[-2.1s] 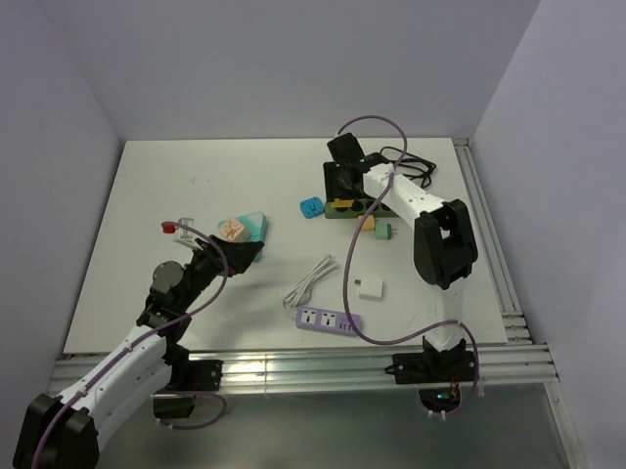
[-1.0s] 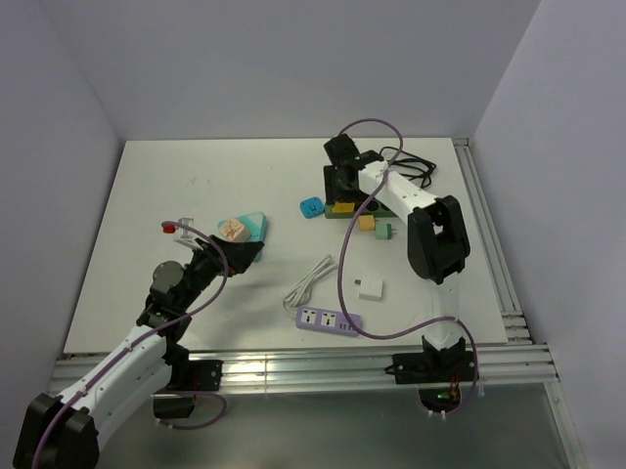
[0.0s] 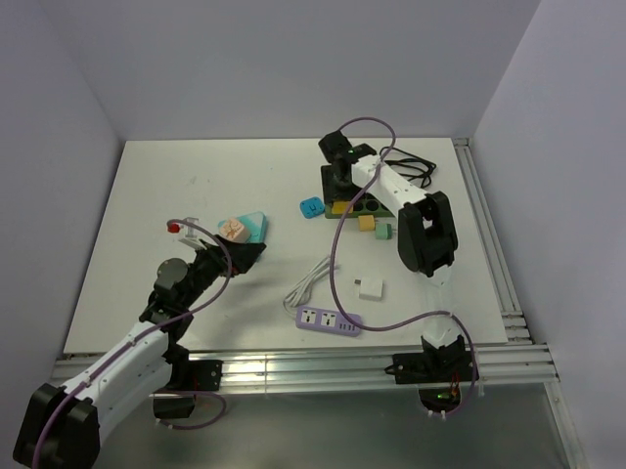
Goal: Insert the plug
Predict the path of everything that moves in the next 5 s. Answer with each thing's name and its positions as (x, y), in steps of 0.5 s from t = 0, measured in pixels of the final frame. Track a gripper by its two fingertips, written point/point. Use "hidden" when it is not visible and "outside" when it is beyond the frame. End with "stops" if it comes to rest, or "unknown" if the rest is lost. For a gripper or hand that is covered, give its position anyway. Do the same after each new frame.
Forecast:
robot's left gripper: (248, 247)/(263, 244) (249, 245)/(265, 242) (249, 246)/(265, 243) (249, 246)/(265, 242) (249, 245)/(266, 242) (249, 245)/(266, 242) (249, 244)/(266, 241) (248, 242)/(265, 240) (249, 244)/(267, 241) (257, 236)/(277, 232) (285, 222)/(309, 220)
robot's right gripper: (333, 207)/(354, 205) (334, 207)/(355, 205) (334, 207)/(354, 205) (333, 207)/(354, 207) (333, 209)/(354, 208) (332, 210)/(353, 208) (332, 209)/(353, 208) (329, 213)/(359, 212) (332, 197)/(364, 197) (340, 219)/(373, 219) (343, 253)/(374, 253)

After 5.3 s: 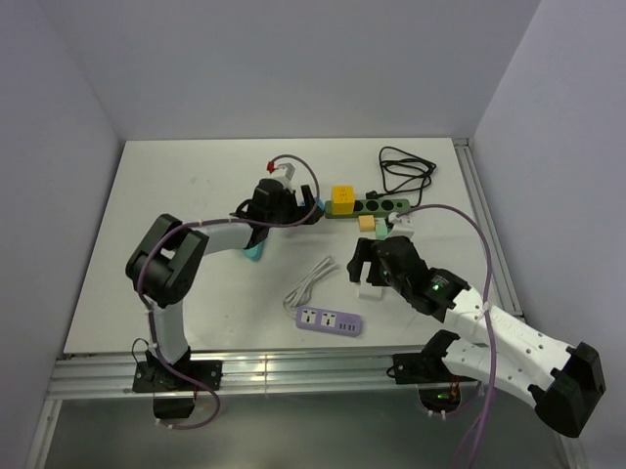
blue plug adapter: (312, 207) (312, 207) (312, 207) (312, 207) (313, 213) (314, 226) (314, 232) stops
robot's left gripper: (297, 214)/(322, 213) (299, 209)/(319, 210) (292, 203)/(313, 206) (293, 203)/(313, 206) (296, 204)/(319, 210) (301, 211)/(324, 218) (293, 217)/(319, 225) (297, 220)/(322, 229) (297, 214)/(323, 222) (300, 215)/(325, 223) (302, 216)/(328, 225)

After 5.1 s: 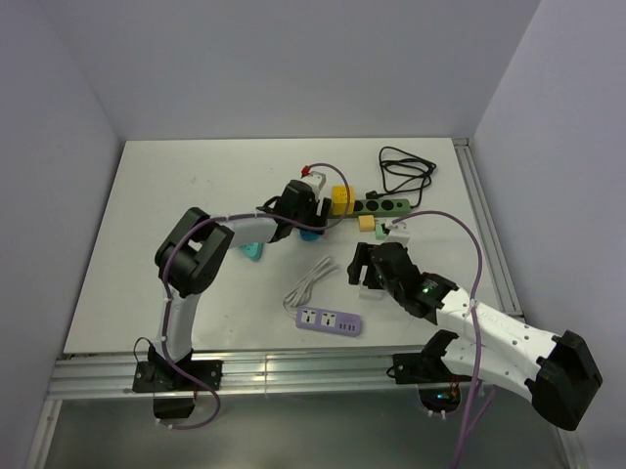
blue plug adapter: (310, 232) (304, 238) (303, 239) (302, 239) (300, 239) (304, 236) (306, 242) (307, 243) (310, 244) (314, 243) (317, 245)
robot's left gripper: (303, 216)/(325, 224) (311, 221)/(317, 224) (303, 222)/(318, 227) (307, 226)/(313, 227) (307, 223)/(310, 224) (312, 222)/(315, 223) (315, 224)/(318, 225) (316, 226)/(319, 227) (318, 226)/(321, 227) (311, 222)/(330, 229) (299, 219)/(309, 228)
robot's right gripper: (349, 268)/(375, 270) (349, 268)/(375, 270) (349, 268)/(375, 270) (349, 268)/(375, 270) (347, 269)/(372, 270) (332, 263)/(353, 262) (317, 249)/(336, 251) (307, 245)/(325, 247) (309, 245)/(315, 246) (312, 248)/(317, 248) (318, 248)/(322, 248)

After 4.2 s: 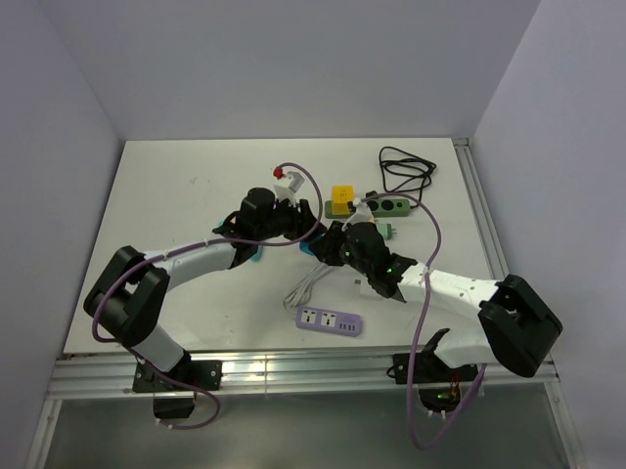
blue plug adapter: (312, 244) (316, 243) (318, 248) (314, 250) (312, 252) (312, 254) (311, 256) stops
robot's left gripper: (315, 225)/(326, 229) (300, 213)/(316, 221) (302, 227)/(308, 238) (306, 233)/(306, 244) (313, 240)/(313, 246) (314, 241)/(314, 245) (314, 240)/(314, 244) (314, 240)/(314, 244) (316, 243)/(316, 248) stops
robot's right gripper: (311, 245)/(315, 246) (316, 248)/(320, 248) (319, 254)/(323, 254) (316, 254)/(319, 253) (312, 257)/(315, 256) (312, 258)/(315, 257) (312, 258)/(315, 257) stops

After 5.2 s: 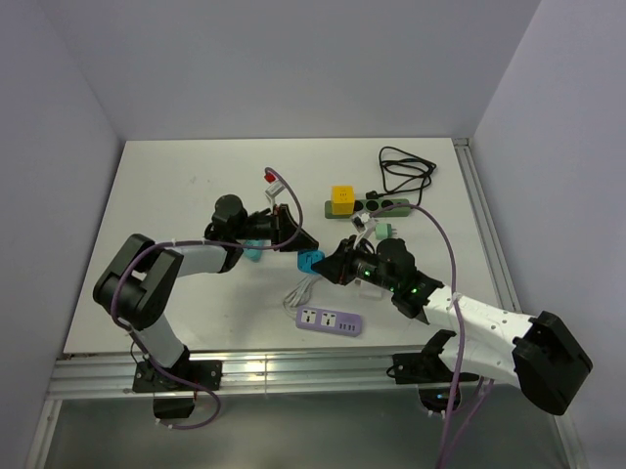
blue plug adapter: (311, 261) (312, 258) (313, 253) (313, 255) (311, 256) (310, 256) (311, 254) (307, 252) (304, 251) (299, 236) (293, 225)
robot's left gripper: (318, 246)/(318, 247) (312, 238)/(312, 249) (303, 249)/(303, 255) (303, 263)/(304, 260) (308, 260)/(307, 262) (308, 261)/(308, 263) (308, 260)/(308, 261) (303, 260)/(304, 260) (302, 264)/(303, 263) (303, 253)/(304, 254) (289, 224)/(290, 222)
robot's right gripper: (312, 264)/(316, 262) (313, 263)/(316, 261) (314, 257)/(318, 255) (314, 260)/(317, 258) (312, 262)/(315, 260) (310, 262)/(313, 260) (311, 260)/(321, 255) (313, 262)/(322, 256) (317, 260)/(326, 256) (318, 259)/(326, 256) (327, 252)/(338, 248)

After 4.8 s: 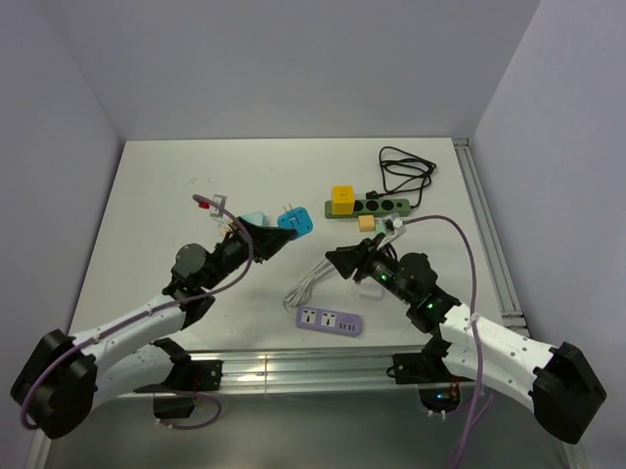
blue plug adapter: (294, 222) (290, 232) (280, 243) (284, 258) (283, 262) (280, 264) (278, 265) (278, 265) (281, 266) (284, 267) (290, 269)
robot's left gripper: (294, 229)/(295, 229) (288, 237)/(290, 234) (278, 250)/(279, 245) (281, 264)/(282, 259) (279, 270)/(281, 265) (278, 271)/(279, 266) (276, 272)/(278, 267) (276, 271)/(277, 266) (277, 273)/(281, 257) (272, 281)/(281, 254) (260, 273)/(271, 249)
robot's right gripper: (327, 252)/(337, 248) (324, 255)/(336, 248) (304, 283)/(324, 257) (291, 282)/(309, 254) (285, 276)/(298, 249) (275, 275)/(282, 255) (276, 270)/(281, 256) (278, 268)/(280, 259) (280, 268)/(283, 260) (287, 264)/(289, 259) (293, 280)/(296, 274)

